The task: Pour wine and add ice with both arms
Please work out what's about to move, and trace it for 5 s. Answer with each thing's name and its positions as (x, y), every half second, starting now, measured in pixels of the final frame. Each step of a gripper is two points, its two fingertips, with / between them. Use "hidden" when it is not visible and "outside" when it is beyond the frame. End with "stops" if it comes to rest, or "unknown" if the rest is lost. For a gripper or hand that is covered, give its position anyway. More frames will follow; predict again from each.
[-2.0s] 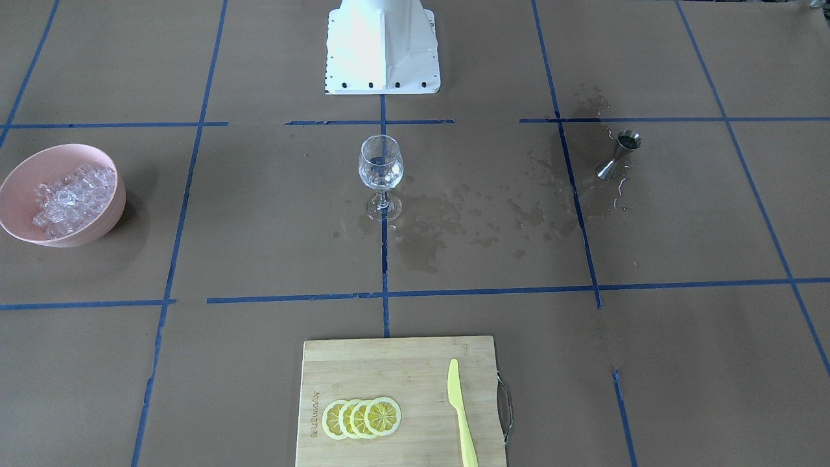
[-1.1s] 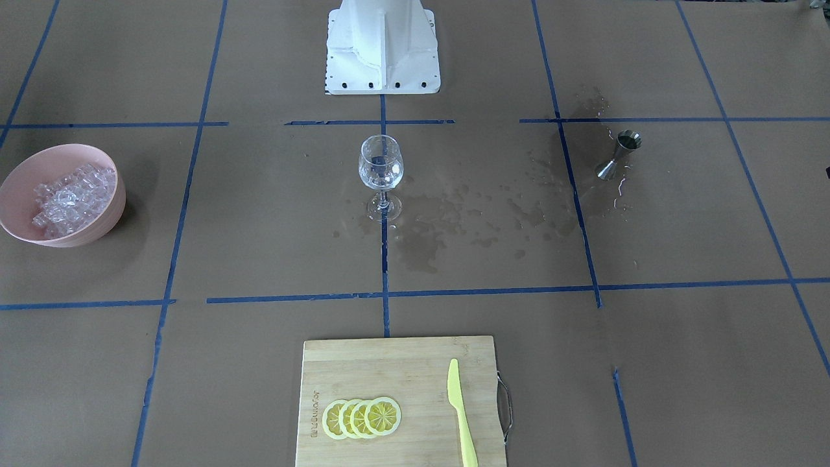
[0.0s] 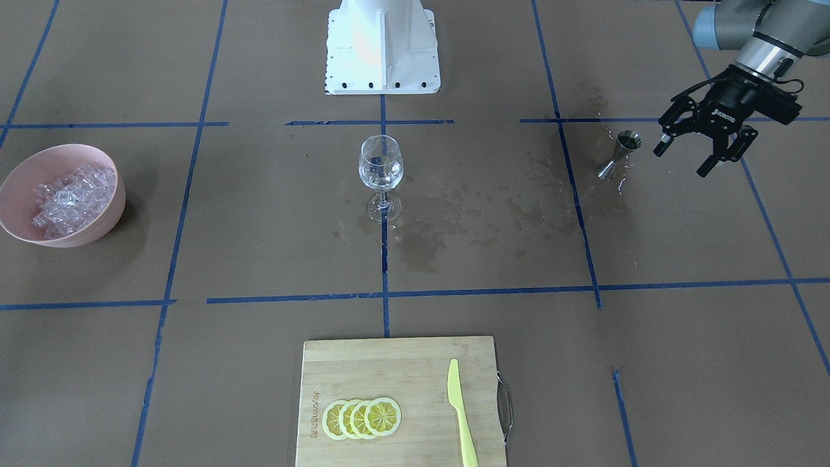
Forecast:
robot's left gripper: (701, 176)/(661, 157) (695, 151)/(659, 136) (692, 142)/(652, 126) (676, 142)/(634, 130) (661, 138)/(620, 126) (639, 140)/(599, 129) (637, 150)/(597, 141) (632, 156)/(594, 149) (633, 160)/(599, 155) (639, 167)/(607, 163) (633, 170)/(608, 168)

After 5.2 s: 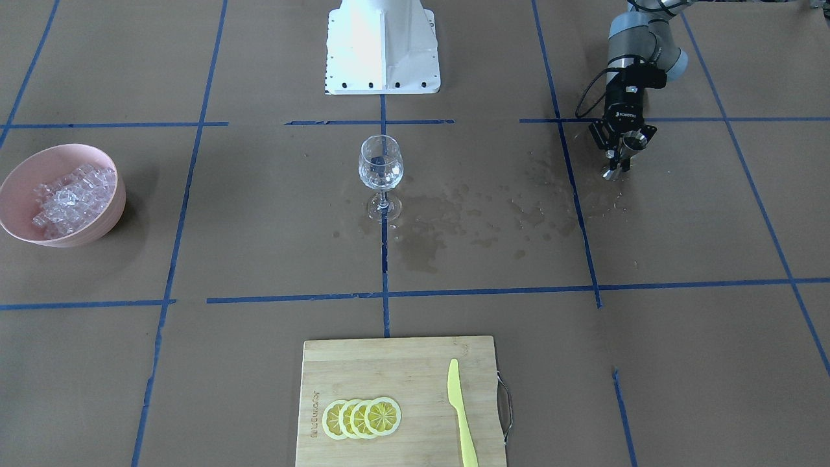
steel jigger: (619, 154) (612, 154) (563, 151) (508, 148) (455, 144) (439, 146) (427, 147) (419, 143) stops
robot's left gripper: (628, 171)/(612, 169) (616, 170)/(605, 169) (588, 163)/(578, 161) (519, 159)/(508, 157) (462, 165)/(450, 164) (455, 165)/(444, 166) (430, 165)/(421, 167) (421, 158)/(416, 161) stops

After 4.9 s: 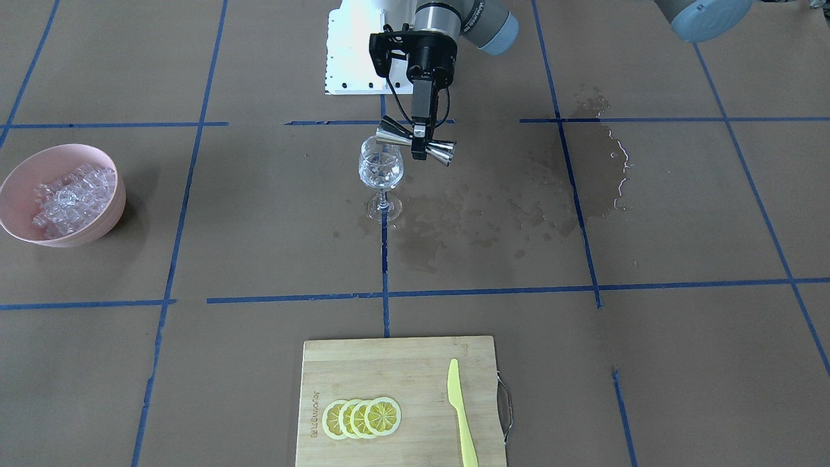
steel jigger: (415, 141) (427, 143) (459, 144) (536, 145) (606, 151) (637, 156) (627, 159) (621, 161) stops
robot's left gripper: (420, 153)/(421, 158) (423, 150)/(424, 155) (463, 159)/(457, 164) (559, 162)/(546, 163) (648, 172)/(636, 171) (639, 174)/(628, 171) (626, 178)/(616, 176) (618, 180)/(608, 177) (617, 181)/(607, 178) (614, 181)/(604, 178) (617, 181)/(601, 176)

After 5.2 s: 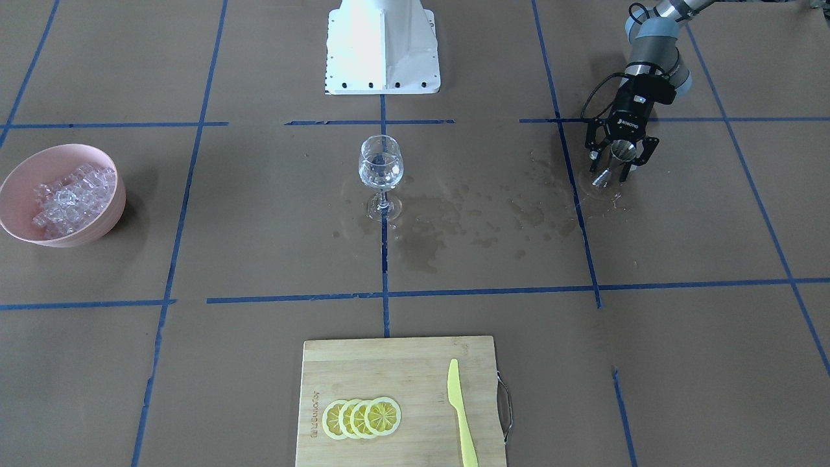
clear ice cube: (64, 197) (64, 197) (64, 197) (64, 197) (64, 197) (64, 197) (64, 197) (64, 197) (143, 182) (228, 167) (313, 151)
robot's left gripper: (621, 181)/(594, 172) (626, 171)/(589, 154) (636, 139)/(601, 117) (677, 136)/(642, 115) (719, 147)/(682, 128) (748, 161)/(707, 142) (750, 164)/(709, 144) (752, 164)/(710, 144) (757, 163)/(715, 143) (803, 171)/(756, 157) (818, 184)/(772, 171)
robot's right gripper: outside outside outside (29, 171)/outside (68, 178)/(15, 188) (86, 192)/(34, 200) (77, 195)/(47, 200) (75, 196)/(60, 198) (82, 189)/(66, 193) (157, 186)/(141, 190) (316, 153)/(302, 155)

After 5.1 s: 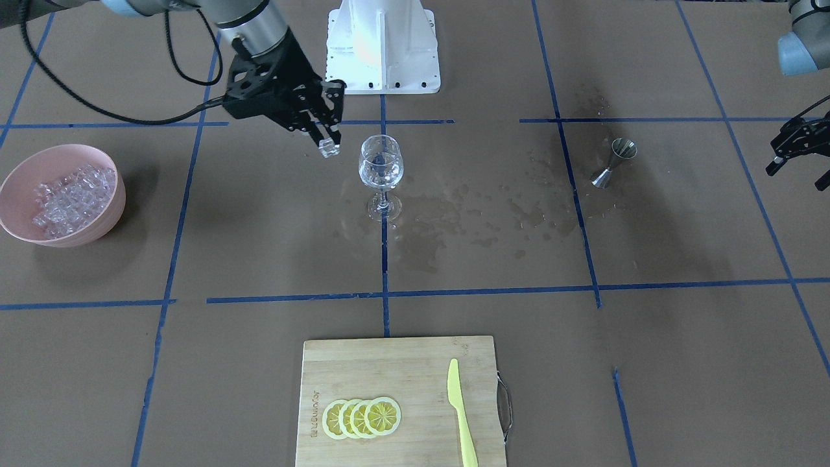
clear ice cube: (328, 148) (363, 136) (379, 145) (381, 165) stops
robot's left gripper: (818, 186)/(772, 172) (820, 189)/(774, 175) (821, 188)/(775, 174) (822, 188)/(775, 174) outside/(785, 180) outside/(798, 185) outside outside outside outside outside
robot's right gripper: (338, 145)/(324, 147) (382, 126)/(369, 129) (391, 133)/(376, 135) (395, 132)/(363, 138) (311, 149)/(260, 155) (125, 198)/(64, 202) outside outside stops

